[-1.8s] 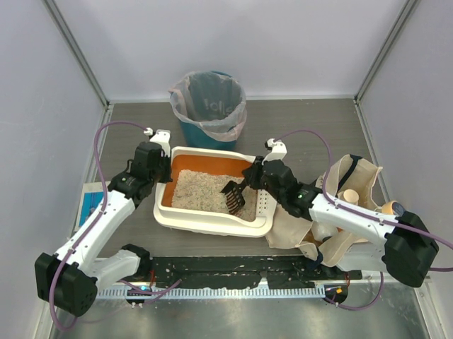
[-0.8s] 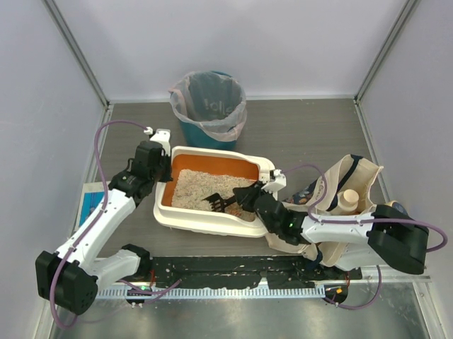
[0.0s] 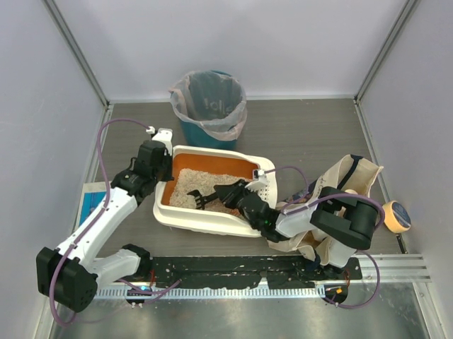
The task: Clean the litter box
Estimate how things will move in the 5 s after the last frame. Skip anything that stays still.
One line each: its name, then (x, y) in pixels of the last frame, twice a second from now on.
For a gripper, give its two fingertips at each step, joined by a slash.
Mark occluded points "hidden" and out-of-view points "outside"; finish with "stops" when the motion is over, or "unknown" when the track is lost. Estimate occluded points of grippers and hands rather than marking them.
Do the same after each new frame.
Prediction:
black slotted litter scoop: (210, 198) (216, 199) (224, 194) (234, 187) (242, 183) (245, 184) (248, 181) (246, 181) (243, 178) stops
small beige litter clump: hidden hidden (210, 196) (215, 190) (221, 186) (225, 186) (228, 183) (226, 184) (224, 183) (222, 184) (221, 185)
robot's right gripper: (215, 188)/(218, 188) (222, 188)/(224, 189) (242, 187)/(244, 188) (258, 175)/(259, 176) (270, 175)/(270, 177) (270, 176)/(271, 177) (274, 173)/(275, 174) (271, 172)/(272, 173) (268, 169)/(269, 170) stops

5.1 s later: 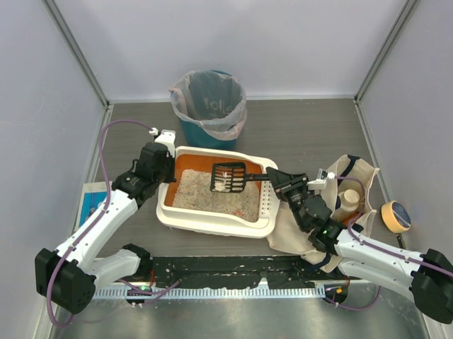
black slotted litter scoop: (243, 177) (241, 179) (242, 178) (244, 178) (243, 177) (243, 172) (250, 163) (251, 147) (248, 113) (241, 89) (228, 89)
small beige litter clump: (220, 186) (220, 187) (222, 187) (225, 187) (224, 186) (225, 181) (229, 171) (230, 155) (226, 124) (220, 104) (210, 110)
robot's right gripper: (268, 168)/(269, 169) (265, 169)/(266, 170) (265, 169)/(266, 170) (266, 167)/(267, 169) (264, 168)/(265, 169) (272, 160)/(273, 161) (275, 158)/(276, 159) (278, 138)/(279, 140) (276, 100)/(277, 102) (265, 72)/(268, 73) (235, 77)/(238, 75)

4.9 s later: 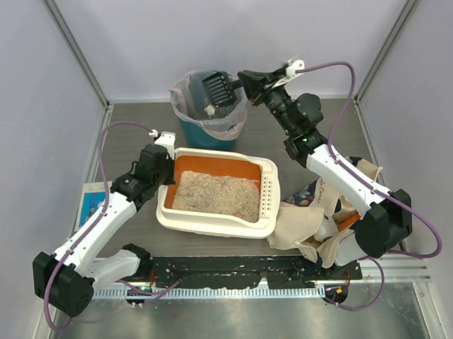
black slotted litter scoop: (229, 87) (225, 107) (260, 126) (273, 149) (266, 164) (263, 167) (264, 167) (263, 169) (259, 173) (256, 173) (254, 172)
cream and orange litter box: (218, 193) (218, 192) (220, 190) (221, 187) (222, 186) (222, 186) (222, 185) (222, 182) (223, 179) (224, 175) (224, 172)
teal bin with plastic liner: (209, 111) (209, 110) (211, 107) (214, 103) (216, 102) (216, 102) (218, 100) (222, 96) (228, 91) (232, 88) (234, 86)
robot's left gripper: (170, 171)/(174, 171) (171, 171)/(174, 171) (174, 164)/(177, 166) (179, 151)/(186, 155) (158, 162)/(184, 164) (154, 190)/(175, 180) (164, 188)/(172, 184) (164, 176)/(171, 173) (168, 159)/(176, 159) (175, 141)/(182, 143) (173, 142)/(194, 145)
robot's right gripper: (239, 74)/(242, 72) (220, 92)/(224, 88) (276, 104)/(281, 102) (289, 145)/(292, 144) (275, 151)/(278, 150) (275, 153)/(278, 152) (276, 153)/(279, 152) (278, 155)/(281, 154) (272, 159)/(274, 159) (269, 159)/(272, 159) (264, 160)/(268, 160)

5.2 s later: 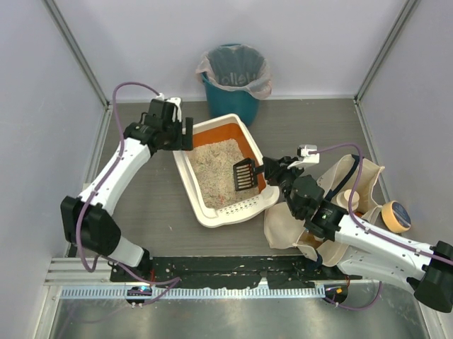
black slotted litter scoop: (254, 171) (255, 170) (250, 169) (252, 166) (255, 163) (254, 164) (251, 162) (243, 162) (234, 163) (231, 166) (229, 170)
cream and orange litter box: (224, 172) (226, 172) (218, 183) (223, 186) (228, 189) stops
robot's left gripper: (171, 145)/(193, 146) (189, 168)/(194, 167) (187, 164)/(192, 164) (191, 178)/(199, 177) (190, 163)/(206, 164) (196, 162)/(205, 163) stops
robot's right gripper: (265, 158)/(268, 158) (265, 156)/(269, 157) (258, 156)/(262, 157) (261, 152)/(265, 153) (267, 147)/(271, 148) (263, 145)/(266, 146) (259, 144)/(263, 145) (251, 145)/(254, 146) (243, 149)/(246, 151) (241, 152)/(243, 154) (243, 158)/(246, 160)

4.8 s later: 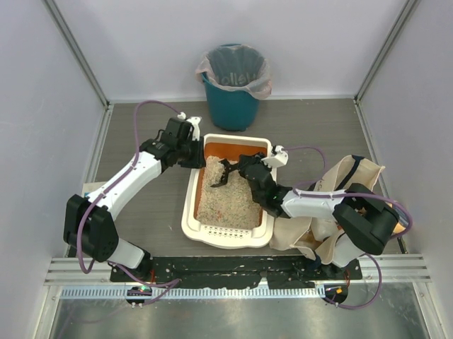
black slotted litter scoop: (229, 169) (228, 172) (229, 173) (231, 172) (235, 173) (237, 173) (238, 170) (246, 164) (255, 173) (259, 176) (260, 177)
larger beige litter clump: (215, 172) (213, 174) (213, 175) (215, 174) (219, 175) (221, 175) (224, 172) (229, 166) (237, 174) stops
robot's left gripper: (199, 163)/(204, 164) (200, 163)/(205, 164) (199, 163)/(205, 164) (197, 164)/(205, 165) (190, 159)/(204, 161) stops
robot's right gripper: (242, 157)/(245, 158) (245, 159)/(247, 161) (248, 159)/(250, 161) (253, 159)/(254, 161) (258, 160)/(260, 163) (257, 160)/(259, 162) (259, 157)/(261, 159) (270, 153)/(272, 155) (279, 163)/(280, 166) (284, 168)/(285, 170) (284, 169)/(285, 171)

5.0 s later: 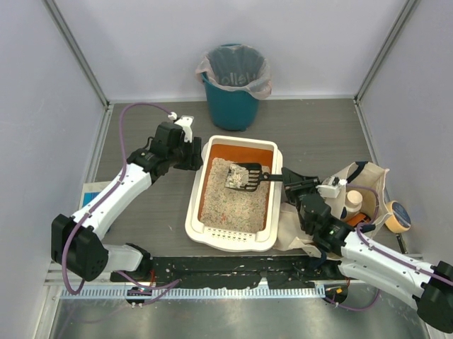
black slotted litter scoop: (260, 177) (257, 176) (254, 177) stops
robot's right gripper: (284, 169)/(285, 171) (282, 168)/(282, 170) (277, 166)/(278, 168) (276, 166)/(277, 168) (275, 165)/(275, 167) (276, 166)/(277, 167) (278, 167)/(278, 168) (277, 167)/(277, 169) (276, 165)/(277, 167) (278, 167)/(278, 169) (279, 167)/(279, 169)

